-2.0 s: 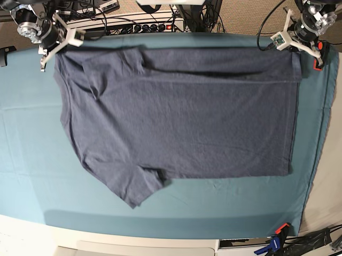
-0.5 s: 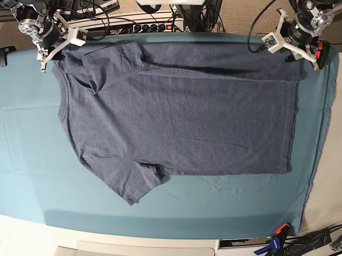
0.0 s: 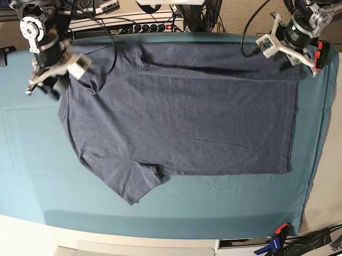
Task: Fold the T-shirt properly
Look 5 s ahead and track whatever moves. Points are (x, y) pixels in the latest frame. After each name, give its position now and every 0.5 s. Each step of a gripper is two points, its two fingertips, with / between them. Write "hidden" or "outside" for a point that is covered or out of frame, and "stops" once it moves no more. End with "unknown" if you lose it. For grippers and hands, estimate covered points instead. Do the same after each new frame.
robot's left gripper: (283, 74)/(277, 64) (284, 118)/(276, 110) (287, 154)/(279, 151) (296, 179)/(286, 181) (300, 168)/(291, 171) (283, 168)/(274, 171) (279, 169)/(278, 169) stops
robot's right gripper: (58, 89)/(50, 99) (72, 133)/(59, 137) (89, 160)/(77, 161) (90, 176)/(79, 176) (90, 176)/(79, 176) (99, 173)/(88, 175) (92, 174)/(81, 176) (87, 173)/(71, 170) (93, 171)/(78, 167) (98, 165)/(83, 162) (104, 164)/(90, 161)

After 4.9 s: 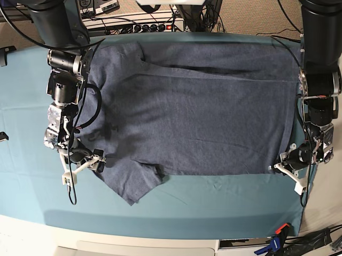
dark blue T-shirt: (173, 112) (173, 112) (173, 112) (174, 107) (175, 103) (176, 98) (176, 92) (176, 91) (176, 89) (176, 86) (176, 84)
robot's left gripper: (277, 170)/(277, 170) (277, 170)/(277, 170) (274, 171)/(273, 171) (273, 173)/(273, 173) (295, 163)/(294, 164) (289, 140)/(289, 140) (296, 128)/(295, 129) (297, 125)/(296, 125) (297, 128)/(296, 129) (291, 118)/(291, 118) (300, 114)/(300, 114)
robot's right gripper: (104, 164)/(90, 161) (93, 162)/(93, 162) (96, 158)/(96, 158) (96, 152)/(96, 152) (92, 132)/(91, 132) (88, 117)/(87, 117) (85, 107)/(84, 108) (86, 107)/(85, 107) (81, 108)/(80, 108) (68, 100)/(67, 100) (69, 97)/(68, 98)

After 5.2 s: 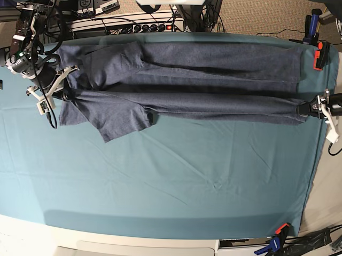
robot's left gripper: (300, 114)/(299, 114) (300, 106)/(297, 106) (316, 116)/(311, 117) (337, 126)/(333, 127) stops
robot's right gripper: (71, 94)/(71, 94) (73, 86)/(65, 89) (78, 94)/(67, 98) (89, 113)/(78, 114) (103, 104)/(93, 104) (102, 104)/(95, 105) (100, 115)/(94, 116) (100, 121)/(93, 122) (109, 132)/(100, 130) (114, 129)/(107, 127) (121, 120)/(121, 120)

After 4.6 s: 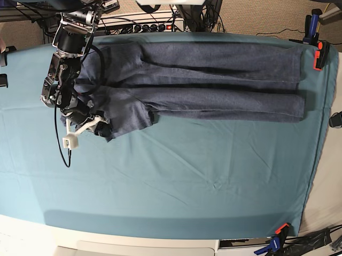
robot's left gripper: (337, 126)/(333, 127) (337, 126)/(333, 127) (337, 126)/(333, 127) (337, 126)/(333, 127) (337, 126)/(333, 127) (337, 126)/(333, 127) (337, 126)/(333, 127) (337, 126)/(333, 128) (341, 128)/(336, 129) outside (328, 98)/(323, 100)
robot's right gripper: (113, 127)/(109, 127) (122, 120)/(122, 120) (118, 124)/(118, 124) (120, 104)/(119, 105) (125, 86)/(125, 86) (129, 75)/(128, 76) (127, 63)/(123, 66) (136, 66)/(132, 70) (125, 67)/(122, 69) (92, 105)/(92, 105) (97, 108)/(89, 111)

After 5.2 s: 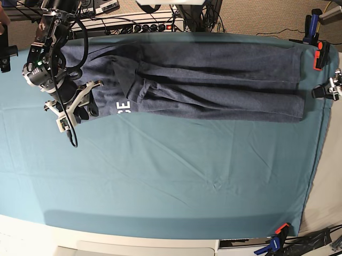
robot's left gripper: (319, 97)/(315, 98) (315, 96)/(310, 98) (303, 97)/(298, 98) (298, 97)/(293, 98) (299, 96)/(295, 97) (304, 83)/(299, 83) (296, 87)/(290, 86) (284, 92)/(279, 91) stops

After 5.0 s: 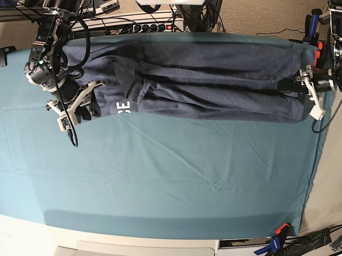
dark blue T-shirt: (178, 81) (178, 82) (167, 82) (153, 83) (145, 83) (139, 82) stops
robot's left gripper: (283, 92)/(280, 91) (280, 98)/(279, 97) (253, 97)/(252, 96) (221, 100)/(220, 99) (183, 83)/(182, 82) (168, 79)/(167, 78) (161, 81)/(161, 80) (160, 80)/(157, 77) (164, 88)/(157, 78) (218, 104)/(218, 104) (231, 105)/(230, 104)
robot's right gripper: (100, 109)/(92, 112) (99, 109)/(91, 112) (74, 110)/(65, 111) (32, 105)/(23, 103) (22, 102)/(14, 100) (22, 100)/(14, 98) (23, 101)/(15, 99) stops

